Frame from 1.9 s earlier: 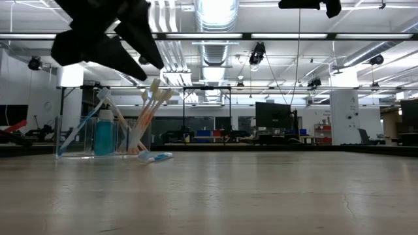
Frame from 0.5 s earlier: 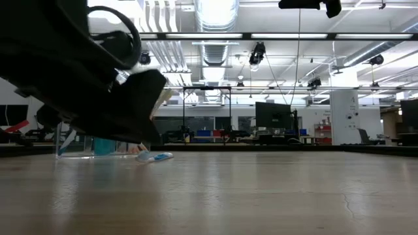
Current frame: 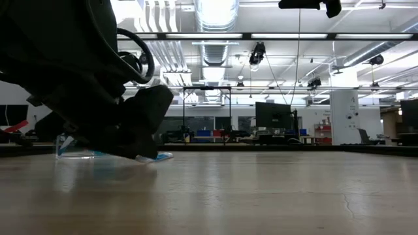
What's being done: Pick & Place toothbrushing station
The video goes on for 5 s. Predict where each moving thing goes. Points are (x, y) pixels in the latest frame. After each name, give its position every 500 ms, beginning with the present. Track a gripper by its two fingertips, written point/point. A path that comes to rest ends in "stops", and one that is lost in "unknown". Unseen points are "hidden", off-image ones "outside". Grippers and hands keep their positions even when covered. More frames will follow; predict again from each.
blue and white toothbrush: (155, 157) (165, 158) (169, 157) (143, 124) (96, 69) (62, 37) (47, 45) (45, 58) (51, 76) (58, 92) (69, 102)
robot's left gripper: (134, 154)/(152, 153) (135, 162)/(144, 161) (137, 164)/(141, 163) (116, 125)/(119, 125) (55, 39)/(58, 37) outside (7, 1)/outside (3, 13)/(8, 13) (7, 38)/(13, 38) (41, 57)/(46, 57) (54, 69)/(62, 69)

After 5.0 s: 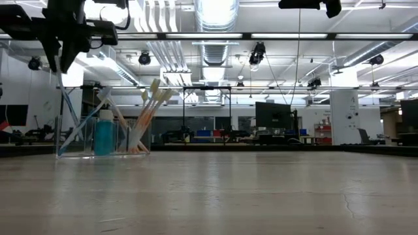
blue and white toothbrush: (69, 102) (66, 106) (64, 111) stops
robot's left gripper: (54, 69)/(62, 69) (53, 68)/(71, 69) (106, 41)/(121, 34) outside outside (122, 30)/(121, 19) (110, 50)/(108, 39) (111, 63)/(110, 52) (104, 25)/(102, 15) stops

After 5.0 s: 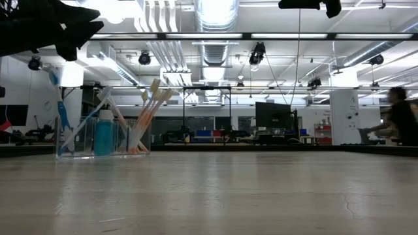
robot's right gripper: (279, 6)/(279, 6) (290, 0)/(290, 0) outside (334, 28)/(334, 28) (338, 43)/(337, 43) (337, 54)/(337, 54) (337, 54)/(337, 54) (341, 52)/(340, 52) stops

